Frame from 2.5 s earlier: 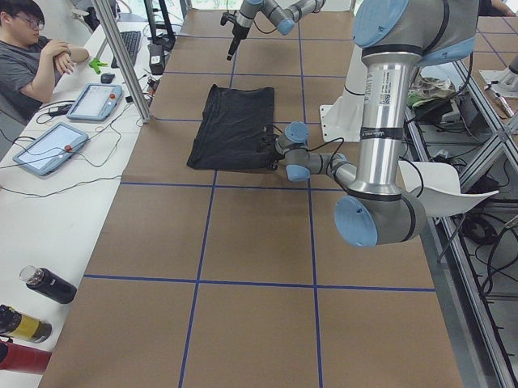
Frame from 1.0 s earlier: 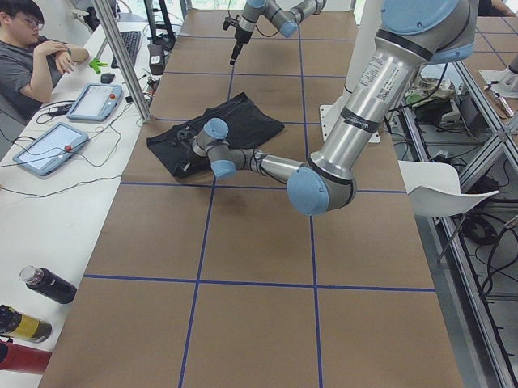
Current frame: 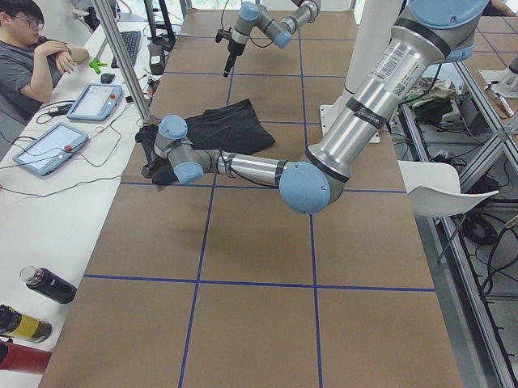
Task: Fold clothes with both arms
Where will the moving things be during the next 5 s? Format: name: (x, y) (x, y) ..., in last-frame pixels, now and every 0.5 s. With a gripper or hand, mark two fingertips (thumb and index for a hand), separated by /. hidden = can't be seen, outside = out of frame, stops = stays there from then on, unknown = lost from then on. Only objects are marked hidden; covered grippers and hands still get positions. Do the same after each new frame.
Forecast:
black garment: (206, 138) (206, 138) (206, 138) (206, 138) (206, 138) (206, 138) (219, 135) (237, 130) (240, 126) stops
human hand on the left: (66, 48)/(71, 52) (66, 48)/(71, 52) (66, 48)/(72, 52) (66, 48)/(72, 53) (65, 48)/(71, 52) (65, 48)/(71, 52) (62, 45)/(68, 49) (59, 42)/(63, 46) (59, 43)/(63, 45) (60, 50)/(62, 53) (62, 58)/(66, 61)
human hand on the right: (57, 65)/(63, 74) (57, 65)/(63, 74) (57, 65)/(63, 74) (57, 65)/(63, 74) (57, 65)/(64, 74) (57, 64)/(64, 74) (58, 63)/(64, 73) (59, 62)/(65, 72) (60, 62)/(65, 71) (60, 68)/(67, 78) (60, 75)/(67, 83)
robot's left gripper: (150, 176)/(165, 165) (160, 173)/(175, 158) (167, 172)/(180, 157) (168, 175)/(181, 159) (167, 177)/(180, 161) stops
robot's right gripper: (226, 76)/(229, 68) (209, 91)/(215, 84) (208, 107)/(214, 100) (212, 113)/(217, 107) (214, 116)/(218, 110) (216, 114)/(216, 114) (228, 110)/(229, 110) (259, 106)/(259, 105) (262, 102)/(262, 101) (256, 99)/(257, 96) (255, 102)/(258, 92)

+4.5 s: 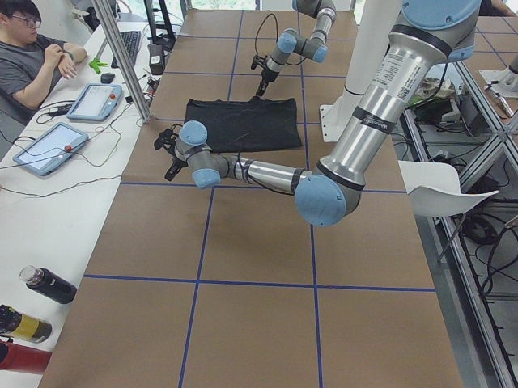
human hand on the left: (60, 51)/(62, 53) (62, 59)/(66, 62) (65, 65)/(69, 70) stops
human hand on the right: (60, 69)/(67, 78) (60, 75)/(67, 83) (61, 82)/(66, 88) stops
robot's right gripper: (256, 99)/(257, 95) (256, 103)/(258, 92) (266, 106)/(266, 92) (272, 107)/(269, 94) (267, 99)/(264, 86) (267, 90)/(264, 78) (257, 89)/(254, 76) (237, 103)/(236, 89) (233, 107)/(232, 93) (233, 106)/(232, 92) (230, 99)/(228, 84)

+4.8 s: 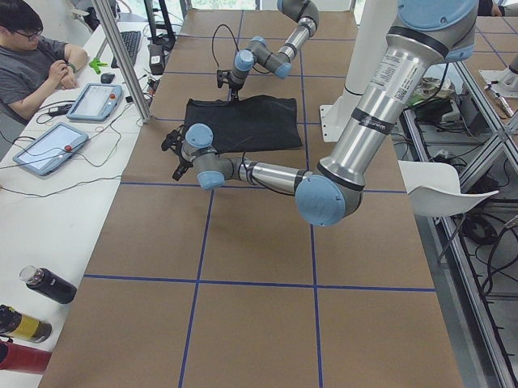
robot's left gripper: (178, 176)/(191, 161) (178, 176)/(191, 160) (188, 163)/(198, 146) (228, 145)/(233, 127) (268, 144)/(270, 126) (288, 150)/(288, 133) (290, 149)/(290, 138) (294, 147)/(293, 136) (297, 147)/(297, 137) (297, 147)/(297, 138) (297, 142)/(297, 142)
robot's right gripper: (232, 103)/(230, 89) (229, 92)/(227, 77) (229, 83)/(229, 71) (244, 74)/(246, 64) (253, 76)/(255, 69) stops

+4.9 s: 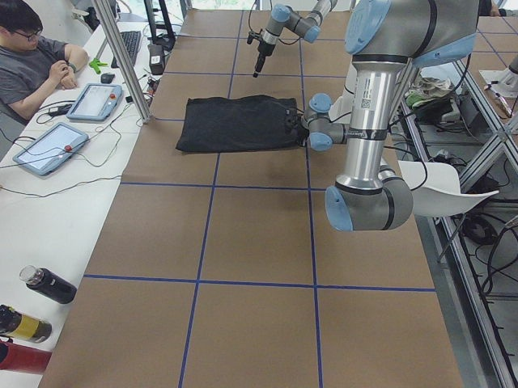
robot's left gripper: (297, 143)/(297, 142) (297, 141)/(297, 141) (297, 141)/(297, 141) (296, 141)/(296, 140) (296, 140)/(296, 140) (296, 140)/(296, 140) (296, 140)/(296, 140) (296, 140)/(296, 139) (296, 139)/(296, 139) (296, 138)/(296, 137) (299, 124)/(299, 124)
robot's right gripper: (255, 77)/(256, 69) (259, 82)/(261, 75) (274, 97)/(279, 90) (282, 106)/(287, 99) (280, 109)/(284, 103) (278, 108)/(282, 103) (278, 108)/(281, 103) (276, 110)/(280, 105) (277, 108)/(278, 108) (276, 104)/(276, 103) (278, 95)/(278, 94)

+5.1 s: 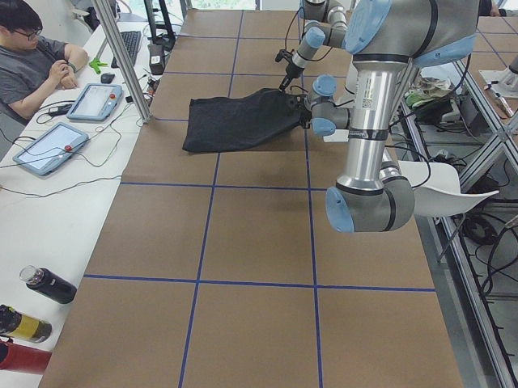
robot's left gripper: (300, 121)/(300, 121) (306, 104)/(306, 104) (281, 103)/(281, 102) (253, 110)/(253, 109) (233, 116)/(233, 116) (224, 124)/(224, 123) (218, 133)/(218, 132) (217, 136)/(217, 136) (215, 136)/(216, 134) (208, 137)/(214, 123) (205, 141)/(214, 127)
robot's right gripper: (279, 93)/(279, 93) (293, 80)/(293, 80) (272, 75)/(272, 75) (250, 83)/(250, 83) (240, 90)/(240, 90) (233, 94)/(233, 94) (227, 98)/(227, 98) (225, 101)/(225, 101) (222, 102)/(224, 100) (215, 97)/(222, 89) (228, 109)/(234, 100)

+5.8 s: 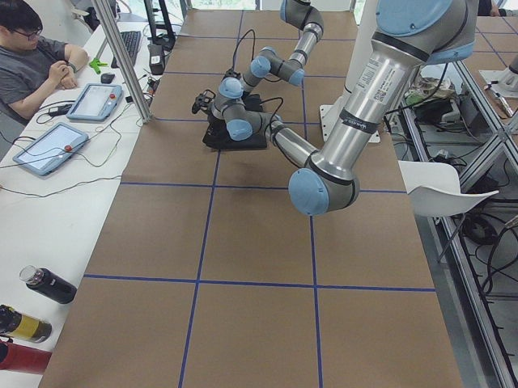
robot's left gripper: (206, 142)/(214, 128) (206, 142)/(214, 127) (205, 143)/(214, 128) (206, 143)/(214, 128) (206, 143)/(214, 128) (205, 142)/(214, 127) (207, 141)/(216, 126) (207, 142)/(216, 127) (205, 144)/(214, 130) (199, 157)/(210, 144) (199, 194)/(208, 178)
robot's right gripper: (226, 108)/(226, 108) (207, 101)/(207, 101) (201, 102)/(202, 100) (215, 111)/(220, 104) (230, 120)/(233, 115) (223, 118)/(224, 116) (205, 110)/(207, 109) (202, 95)/(206, 89) (223, 61)/(225, 50) (239, 36)/(238, 25) (255, 10)/(252, 1)

